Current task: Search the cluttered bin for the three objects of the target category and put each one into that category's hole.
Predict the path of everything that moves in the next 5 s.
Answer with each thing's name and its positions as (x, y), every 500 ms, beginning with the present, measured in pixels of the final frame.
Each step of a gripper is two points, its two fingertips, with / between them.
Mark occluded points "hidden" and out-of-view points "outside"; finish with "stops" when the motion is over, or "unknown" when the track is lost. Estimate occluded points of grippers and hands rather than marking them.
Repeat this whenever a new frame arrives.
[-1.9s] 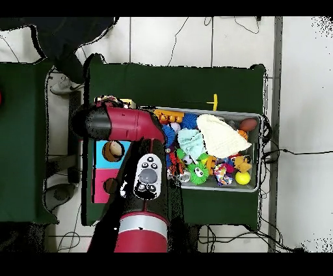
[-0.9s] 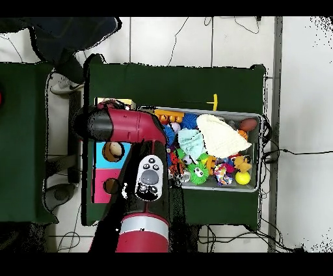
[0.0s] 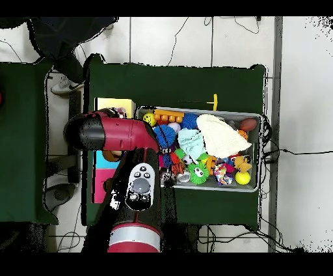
crumpled multicoloured paper: (118, 114) (109, 112) (114, 109) (118, 107) stops
gripper: (114, 113)/(114, 113) (103, 117)/(103, 117) (105, 110)/(105, 110) (107, 106)/(107, 106) stops

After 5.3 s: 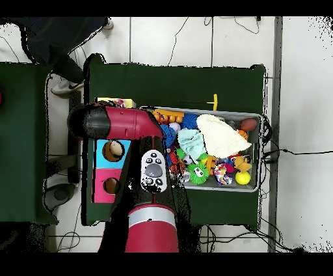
gripper: (108, 107)/(108, 107) (108, 107)/(108, 107) (108, 107)/(108, 107) (109, 107)/(109, 107) (113, 107)/(113, 107) (113, 110)/(113, 110) (111, 116)/(111, 116) (111, 117)/(111, 117) (113, 116)/(113, 116) (113, 116)/(113, 116) (110, 116)/(110, 116)

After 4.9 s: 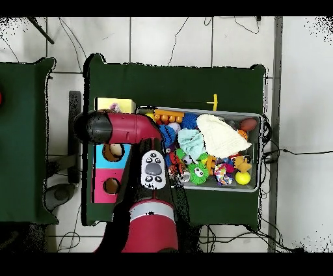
gripper: (110, 116)/(110, 116) (109, 116)/(109, 116) (107, 115)/(107, 115) (106, 116)/(106, 116) (103, 119)/(103, 119) (100, 117)/(100, 117) (106, 116)/(106, 116) (111, 116)/(111, 116) (111, 116)/(111, 116) (115, 113)/(115, 113) (120, 115)/(120, 115)

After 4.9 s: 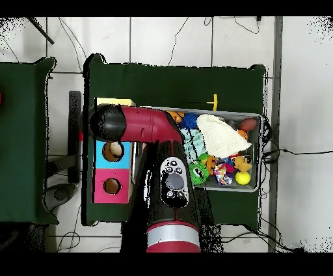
gripper: (119, 114)/(119, 114) (119, 116)/(119, 116) (117, 115)/(117, 115) (115, 113)/(115, 113) (113, 111)/(113, 111) (113, 109)/(113, 109) (106, 112)/(106, 112) (100, 106)/(100, 106) (99, 102)/(99, 102) (99, 100)/(99, 100) (102, 96)/(102, 96)

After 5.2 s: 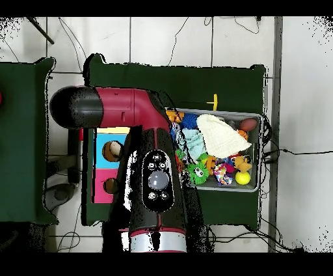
gripper: (104, 95)/(104, 95) (109, 95)/(109, 95) (115, 101)/(115, 101) (123, 104)/(123, 104) (126, 105)/(126, 105) (125, 105)/(125, 105) (123, 110)/(123, 110) (118, 116)/(118, 116) (110, 119)/(110, 119) (113, 112)/(113, 112) (115, 113)/(115, 113)

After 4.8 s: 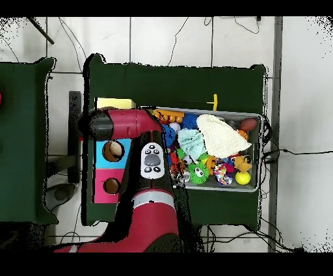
gripper: (115, 113)/(115, 113) (113, 110)/(113, 110) (107, 109)/(107, 109) (104, 108)/(104, 108) (118, 101)/(118, 101) (153, 91)/(153, 91) (181, 87)/(192, 88) (201, 91)/(214, 93) (208, 99)/(220, 101) (201, 105)/(213, 106) (203, 111)/(215, 112)

